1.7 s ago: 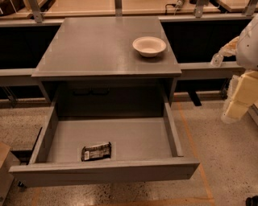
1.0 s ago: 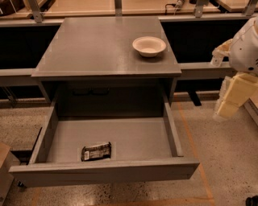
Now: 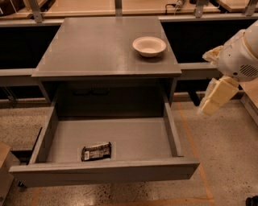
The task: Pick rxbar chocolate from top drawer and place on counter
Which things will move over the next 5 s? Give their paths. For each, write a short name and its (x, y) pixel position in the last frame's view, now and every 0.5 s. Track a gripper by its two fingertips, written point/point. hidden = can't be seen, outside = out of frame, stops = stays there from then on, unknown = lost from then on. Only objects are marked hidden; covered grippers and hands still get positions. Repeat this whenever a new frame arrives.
robot gripper: (201, 114)/(203, 56) (175, 122)/(181, 70) (160, 126)/(166, 79) (151, 128)/(158, 84) (144, 130)/(154, 86) (131, 128)/(141, 87) (127, 131)/(135, 90) (123, 136)/(130, 95) (114, 143)/(119, 102) (114, 144)/(119, 102) (108, 150)/(112, 109)

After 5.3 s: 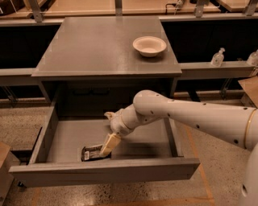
black rxbar chocolate bar: (96, 152) (96, 152) (96, 152) (96, 152) (97, 151) (99, 144) (106, 126) (114, 100) (119, 72) (121, 67) (117, 63)
robot gripper: (102, 155)/(105, 114) (96, 160)/(100, 121) (93, 163)/(98, 126) (92, 163)/(97, 131) (90, 159)/(93, 138) (91, 150)/(93, 136) (97, 131)/(100, 117) (104, 105)/(107, 91) (110, 78)/(112, 62) (111, 72)/(113, 56) (107, 67)/(109, 52)

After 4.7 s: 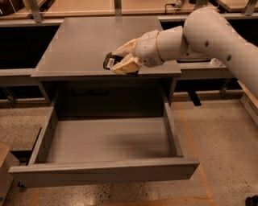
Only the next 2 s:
black rxbar chocolate bar: (122, 65) (114, 62) (109, 57) (105, 51) (101, 45)
robot gripper: (112, 70)/(114, 54) (104, 66)/(107, 51) (99, 61)/(102, 47) (96, 56)/(99, 41) (93, 50)/(96, 36)

